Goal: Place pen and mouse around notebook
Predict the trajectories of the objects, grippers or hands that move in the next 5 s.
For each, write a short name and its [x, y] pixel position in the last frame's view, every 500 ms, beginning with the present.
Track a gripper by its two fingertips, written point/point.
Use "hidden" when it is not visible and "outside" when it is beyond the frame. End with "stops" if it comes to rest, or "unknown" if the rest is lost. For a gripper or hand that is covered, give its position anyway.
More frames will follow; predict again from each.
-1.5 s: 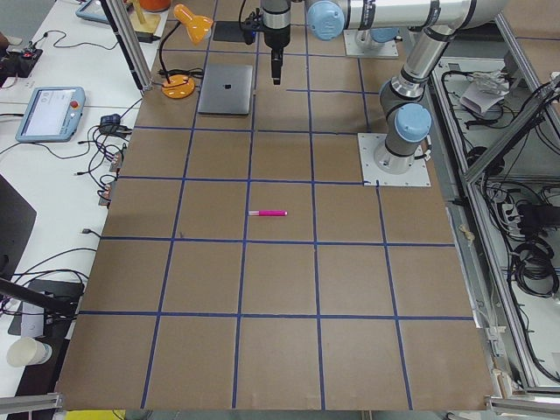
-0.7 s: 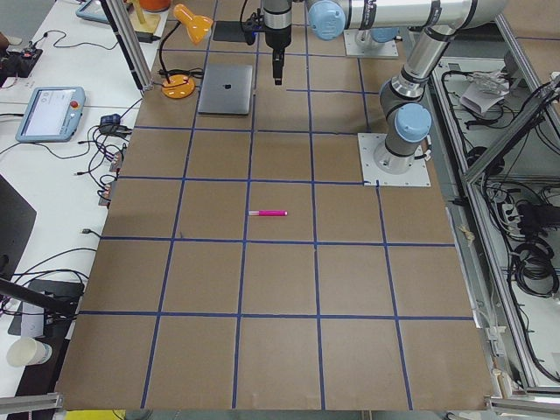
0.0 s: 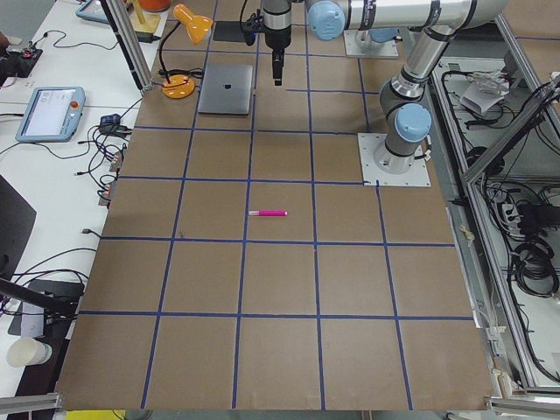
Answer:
white computer mouse: hidden hidden hidden [280, 10] [280, 10] [280, 10] [274, 7] [268, 4] [262, 0] [248, 11] [238, 25]
right gripper: [278, 86]/[278, 81] [275, 113]/[275, 108] [272, 141]/[272, 135] [269, 168]/[269, 162] [266, 195]/[266, 188] [264, 215]/[264, 207] stops
left gripper: outside outside outside [279, 10]/[279, 4] [280, 13]/[280, 6] [282, 15]/[282, 8] [276, 11]/[276, 5] [270, 7]/[270, 3] [264, 4]/[264, 0] [250, 15]/[250, 9] [239, 28]/[239, 22]

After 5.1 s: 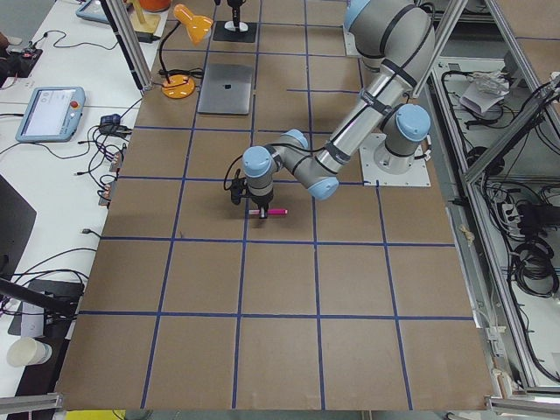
pink pen: [269, 212] [265, 207] [261, 202] [256, 177] [250, 148] [248, 126] [251, 111] [255, 98] [259, 91] [264, 85] [265, 86]
right gripper: [263, 217]/[263, 212] [260, 212]/[260, 206] [257, 206]/[256, 201] [253, 181]/[251, 176] [248, 152]/[247, 148] [247, 130]/[245, 126] [251, 115]/[248, 112] [255, 102]/[252, 100] [261, 95]/[257, 93] [266, 89]/[262, 88] [268, 89]/[263, 88]
left gripper: [237, 31]/[237, 24] [235, 25]/[235, 18] [234, 18]/[234, 12] outside outside outside outside outside outside outside outside

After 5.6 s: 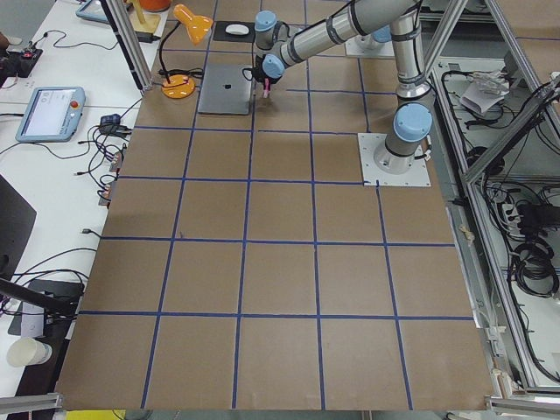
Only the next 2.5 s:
right gripper: [270, 89]/[264, 89] [270, 89]/[265, 88] [271, 89]/[264, 88] [264, 90]/[257, 89] [253, 89]/[250, 86] [255, 85]/[253, 81]

